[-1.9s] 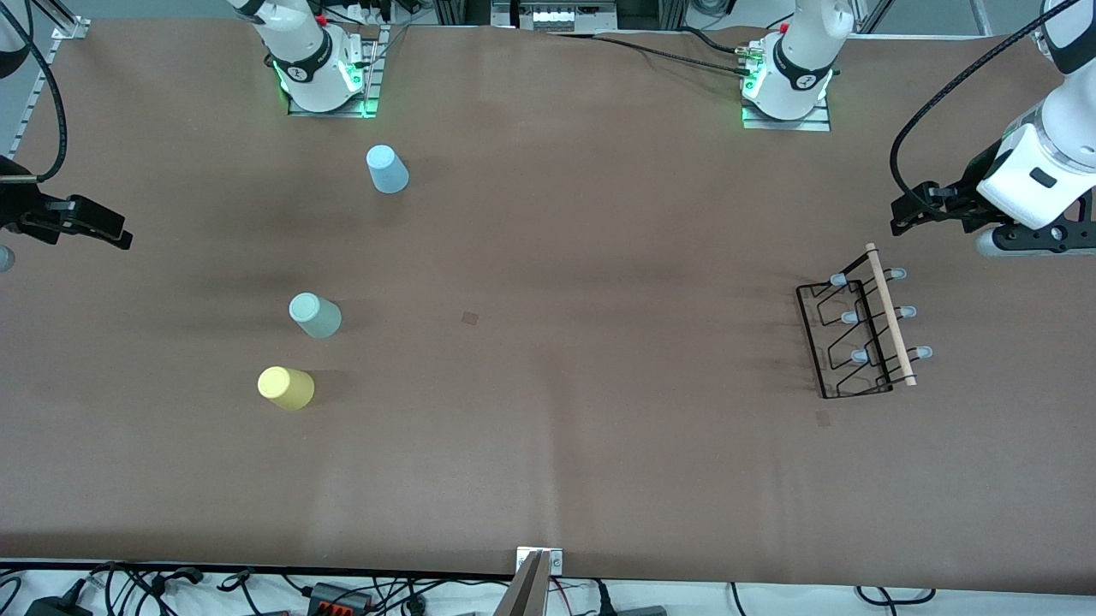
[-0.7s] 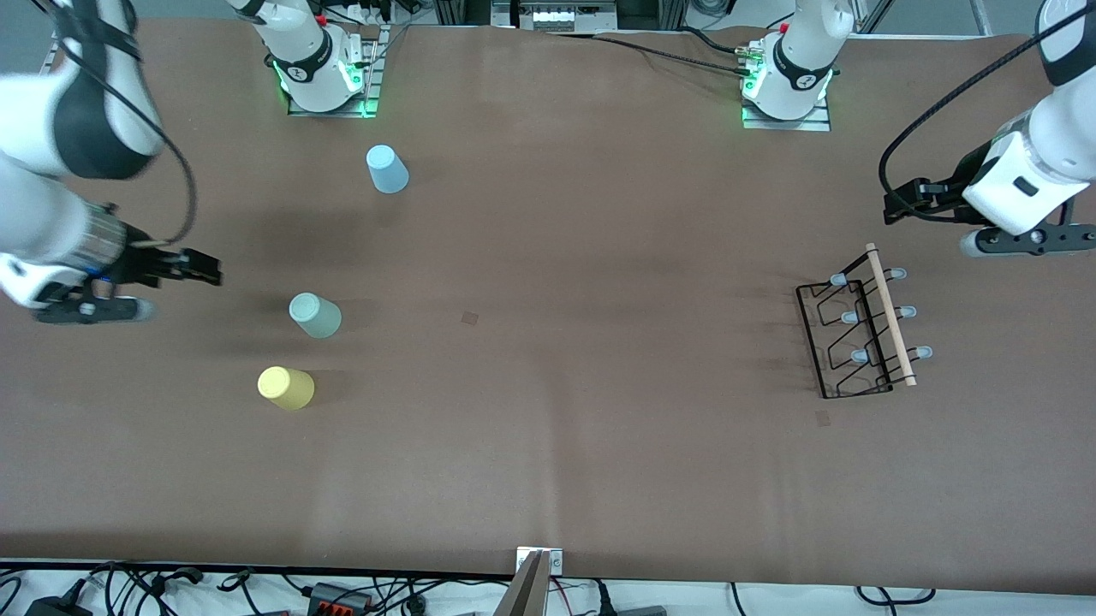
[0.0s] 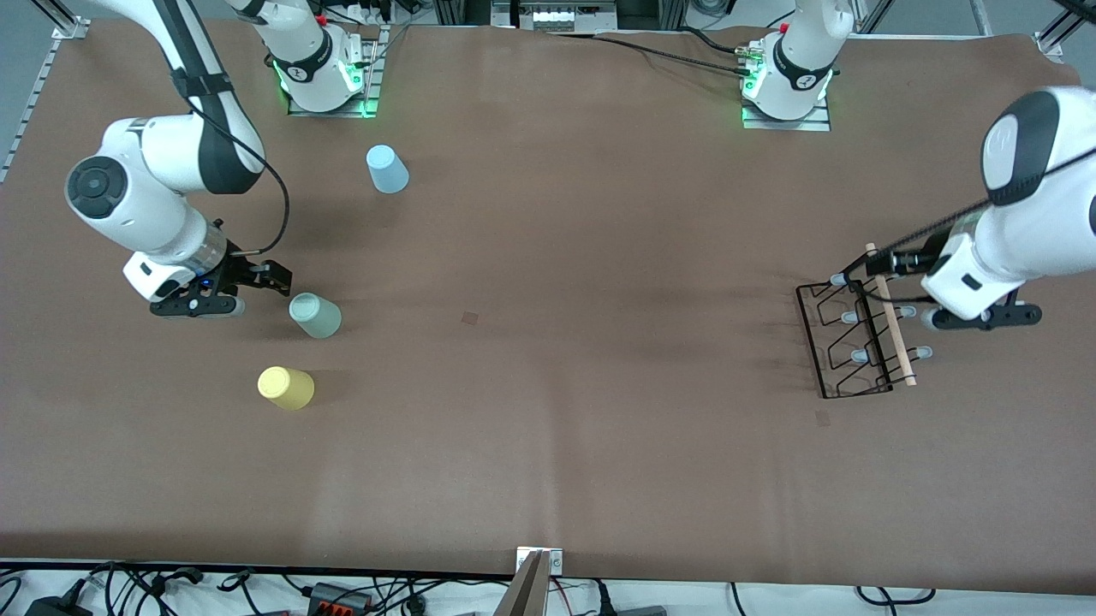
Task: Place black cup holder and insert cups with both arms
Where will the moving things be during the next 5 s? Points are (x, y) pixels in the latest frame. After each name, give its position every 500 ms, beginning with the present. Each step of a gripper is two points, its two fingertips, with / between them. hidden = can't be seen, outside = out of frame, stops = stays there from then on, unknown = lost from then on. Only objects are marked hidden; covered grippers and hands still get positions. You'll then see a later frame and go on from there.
black wire cup holder with wooden handle: (861, 325) (861, 325) (860, 325) (857, 325) (860, 322) (750, 297) (633, 282) (556, 276) stops
pale green cup: (315, 315) (315, 315) (315, 315) (315, 315) (315, 315) (315, 315) (311, 312) (307, 298) (316, 276) (327, 260) (427, 208)
robot's left gripper: (872, 271)/(931, 267) (863, 300)/(915, 295) (861, 303)/(904, 301) (873, 302)/(883, 301) (880, 301)/(889, 301) (773, 265)/(782, 267) (618, 228)/(627, 230) (552, 239)/(561, 241) (542, 244)/(557, 246) (545, 245)/(594, 249) (723, 254)/(784, 263)
robot's right gripper: (236, 294)/(284, 292) (273, 296)/(319, 297) (283, 306)/(328, 307) (282, 306)/(327, 307) (285, 308)/(329, 310) (286, 310)/(329, 312) (293, 314)/(323, 315) (281, 289)/(314, 290) (288, 276)/(322, 278) (296, 260)/(330, 264) (405, 192)/(439, 203)

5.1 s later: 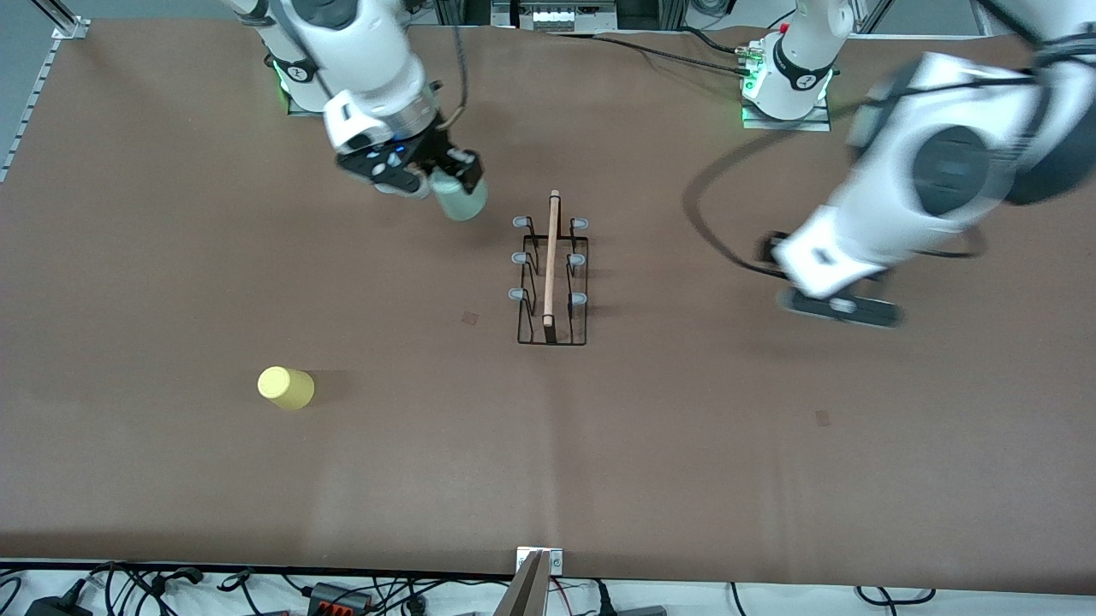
pale green cup: (457, 193) (491, 206) (514, 212) (522, 210) (525, 229) stops
robot's left gripper: (770, 263)/(833, 274) (915, 255)/(981, 271) (947, 205)/(1020, 216) (946, 202)/(1015, 213) stops
robot's right gripper: (432, 180)/(465, 191) (469, 191)/(501, 203) (495, 197)/(525, 208) (504, 195)/(534, 206) (498, 195)/(541, 211) (430, 230)/(479, 244) (258, 298)/(312, 296) (214, 365)/(267, 353) (242, 389)/(291, 378) (250, 396)/(298, 385) (256, 390)/(303, 380)

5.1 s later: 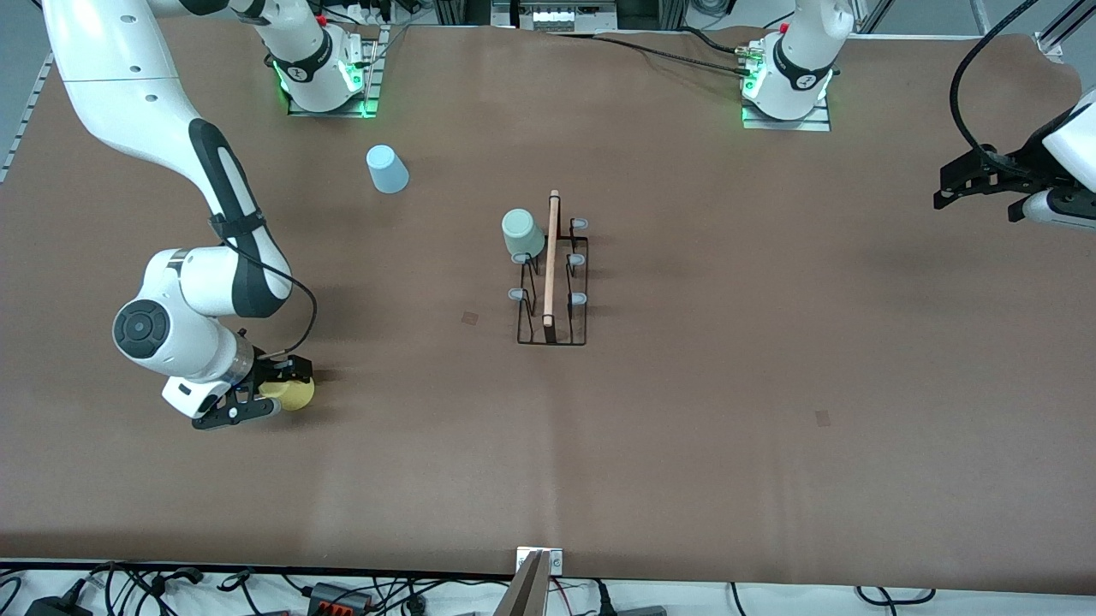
yellow cup: (286, 387) (285, 388) (281, 393) (345, 352) (429, 316) (500, 300) (509, 303) (515, 304) stops
robot's right gripper: (258, 389)/(304, 379) (256, 388)/(300, 379) (260, 391)/(293, 384) (309, 346)/(347, 346) (451, 277)/(486, 288) (486, 283)/(519, 295) (493, 288)/(525, 299) (496, 280)/(538, 294) (396, 298)/(445, 317) (107, 255)/(166, 274) (62, 225)/(126, 236)

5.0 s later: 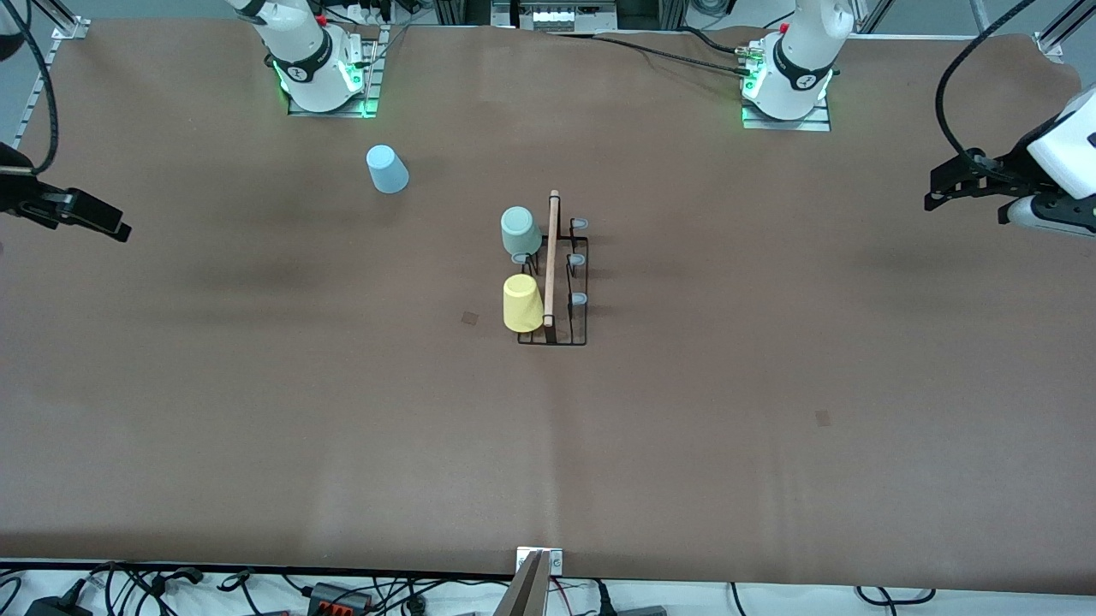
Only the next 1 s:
robot's right gripper: (60, 224)/(125, 236) (68, 231)/(135, 235) (80, 230)/(147, 232)

